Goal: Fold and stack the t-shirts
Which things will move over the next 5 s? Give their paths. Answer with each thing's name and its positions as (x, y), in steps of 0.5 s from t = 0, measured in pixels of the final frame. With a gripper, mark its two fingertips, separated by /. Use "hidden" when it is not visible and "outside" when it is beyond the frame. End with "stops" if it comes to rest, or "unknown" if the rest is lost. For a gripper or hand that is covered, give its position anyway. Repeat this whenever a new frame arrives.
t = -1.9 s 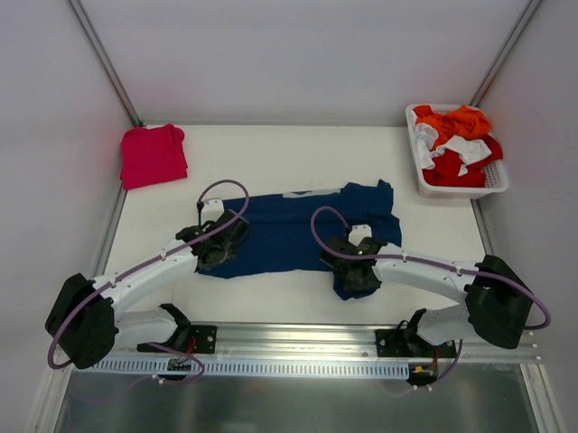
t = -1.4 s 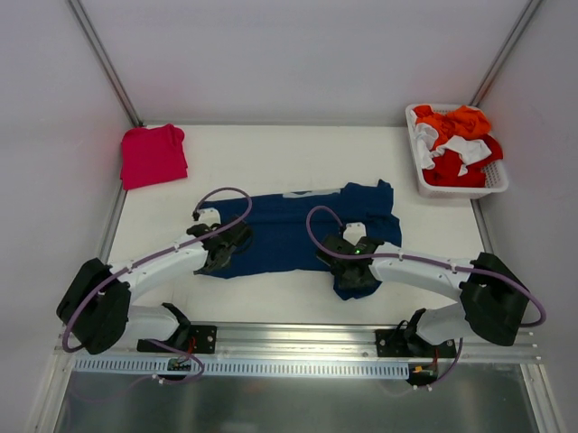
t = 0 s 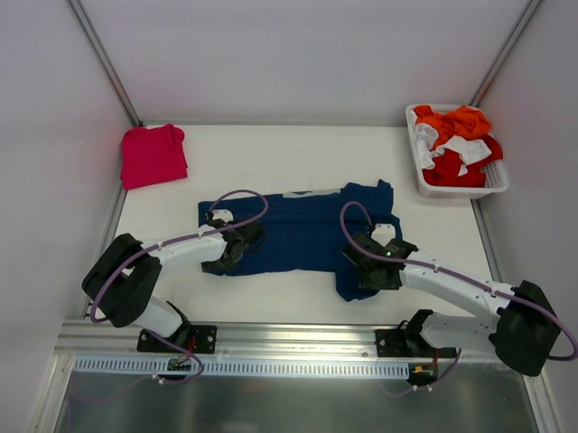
dark blue t-shirt: (303, 235) (303, 235) (303, 235) (303, 234) (302, 231) (302, 231) (302, 231) (300, 230) (300, 230) (300, 228) (298, 220)
robot's left gripper: (207, 267)/(221, 265) (207, 267)/(221, 265) (210, 267)/(218, 266) (214, 266)/(215, 266) (222, 243)/(223, 243) (198, 259)/(220, 258) (195, 271)/(223, 268) (214, 266)/(228, 263) (225, 261)/(226, 261) (212, 254)/(213, 254) (217, 227)/(218, 227)
robot's right gripper: (370, 282)/(386, 283) (366, 287)/(381, 287) (360, 279)/(372, 278) (370, 275)/(370, 275) (388, 244)/(388, 244) (385, 241)/(385, 241) (386, 243)/(386, 243) (389, 243)/(389, 243) (390, 244)/(390, 244) (386, 237)/(386, 237) (387, 215)/(387, 215)

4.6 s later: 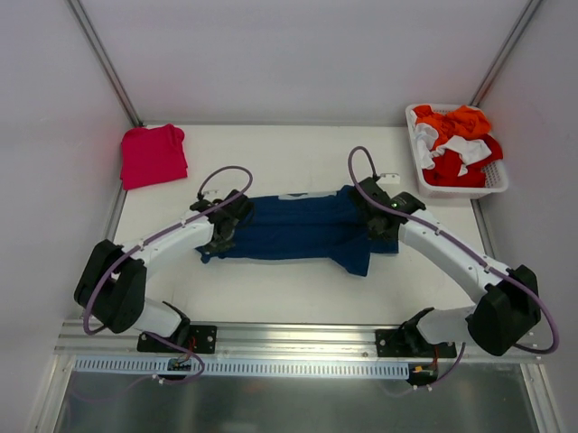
dark blue t-shirt: (300, 227) (298, 219) (295, 213) (296, 211) (296, 211) (296, 211) (296, 211) (296, 211) (296, 211) (294, 215) (297, 230)
robot's left gripper: (213, 250)/(214, 250) (217, 225)/(218, 225) (214, 214)/(215, 214) (201, 209)/(231, 210) (206, 195)/(241, 194) (228, 213)/(229, 213) (224, 202)/(225, 202) (218, 213)/(219, 213) (218, 223)/(218, 223) (222, 247)/(223, 247) (241, 281)/(242, 281)
robot's right gripper: (385, 233)/(385, 233) (386, 212)/(386, 212) (380, 192)/(380, 192) (367, 184)/(388, 184) (356, 173)/(389, 173) (364, 207)/(364, 207) (355, 200)/(355, 200) (359, 209)/(359, 209) (349, 214)/(349, 214) (349, 195)/(349, 195) (351, 187)/(351, 187)

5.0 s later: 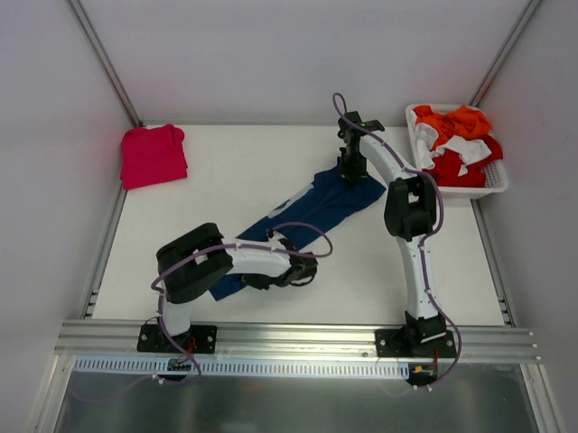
dark blue t-shirt: (297, 231) (309, 258) (311, 260) (311, 260) (311, 260) (311, 260) (310, 260) (309, 260) (311, 260) (320, 262) (325, 259)
robot's left gripper: (241, 281)/(242, 281) (286, 325)/(287, 326) (312, 322)/(313, 323) (281, 273)/(314, 285) (276, 249)/(277, 249) (278, 274)/(279, 275) (274, 294)/(275, 294) (284, 304)/(285, 304) (295, 312)/(296, 312) (320, 320)/(321, 320) (342, 302)/(342, 302)
robot's right gripper: (351, 187)/(351, 187) (355, 186)/(355, 186) (340, 178)/(340, 178) (341, 167)/(350, 168) (375, 167)/(375, 167) (354, 194)/(354, 194) (345, 186)/(345, 186) (342, 191)/(342, 191) (336, 190)/(336, 190) (334, 189)/(334, 189) (333, 184)/(333, 184)

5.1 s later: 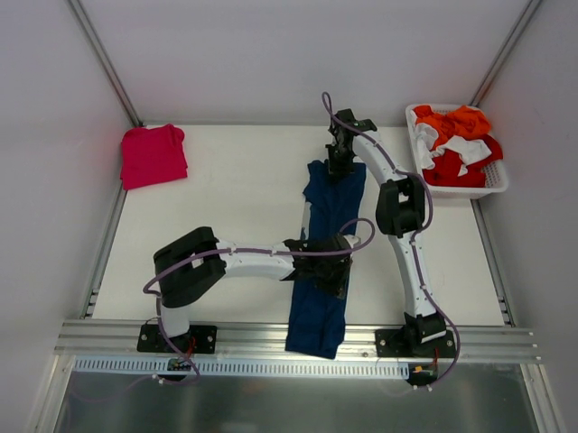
dark blue t-shirt: (326, 258) (326, 255) (326, 254) (326, 254) (326, 254) (325, 247) (324, 236) stops
robot's left gripper: (344, 296)/(344, 297) (342, 274)/(343, 274) (328, 226)/(329, 226) (312, 248)/(313, 248) (310, 248)/(311, 249) (309, 240)/(310, 240) (312, 228)/(312, 228) (311, 226)/(312, 226) (302, 226)/(303, 226) (292, 247)/(319, 260) (279, 271)/(305, 282)
robot's right gripper: (333, 184)/(333, 184) (332, 180)/(332, 180) (352, 146)/(352, 146) (358, 234)/(358, 234) (341, 243)/(341, 243) (328, 238)/(328, 238) (327, 227)/(327, 227) (333, 226)/(333, 226) (342, 230)/(344, 230) (335, 247)/(354, 244) (334, 281)/(352, 277)

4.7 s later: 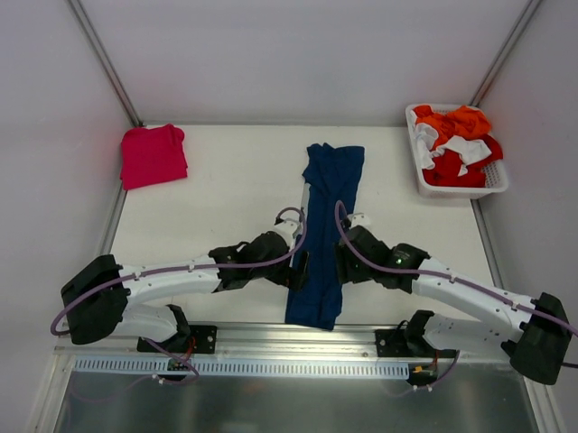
robot's left gripper: (282, 266)/(308, 279) (279, 275)/(305, 286) (279, 279)/(305, 289) (278, 280)/(304, 290) (277, 281)/(303, 292) (277, 282)/(304, 293) (278, 282)/(305, 292) (278, 283)/(305, 293) (276, 284)/(303, 294) (262, 290)/(290, 300) (265, 288)/(293, 298)
robot's right gripper: (338, 272)/(356, 268) (330, 287)/(348, 284) (332, 305)/(347, 302) (334, 309)/(346, 308) (333, 308)/(333, 308) (344, 307)/(344, 307) (367, 310)/(367, 310) (370, 310)/(370, 310) (339, 311)/(339, 311) (319, 314)/(320, 314) (305, 313)/(308, 312)

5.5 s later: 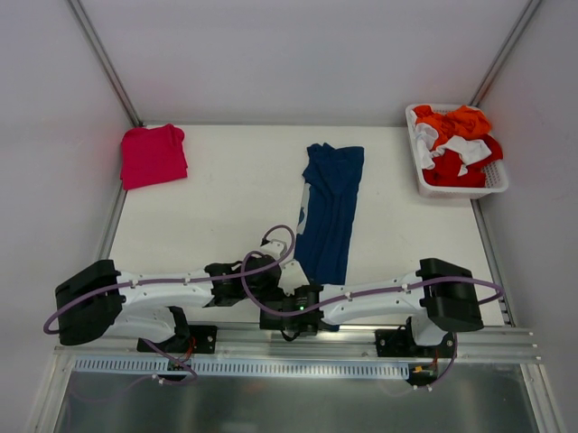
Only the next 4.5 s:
robot's left gripper: (264, 288)/(292, 299) (278, 283)/(306, 293) (288, 281)/(316, 291) (283, 287)/(311, 296) (270, 284)/(299, 292) (251, 273)/(282, 276) (251, 276)/(282, 279) (268, 281)/(296, 286) (300, 293)/(324, 300) (300, 300)/(324, 309)
robot's right gripper: (302, 317)/(316, 309) (300, 317)/(320, 307) (303, 312)/(324, 304) (313, 298)/(334, 294) (315, 297)/(336, 292) (299, 306)/(320, 300) (307, 309)/(307, 309) (334, 304)/(334, 304) (358, 307)/(358, 307) (361, 309)/(361, 309)

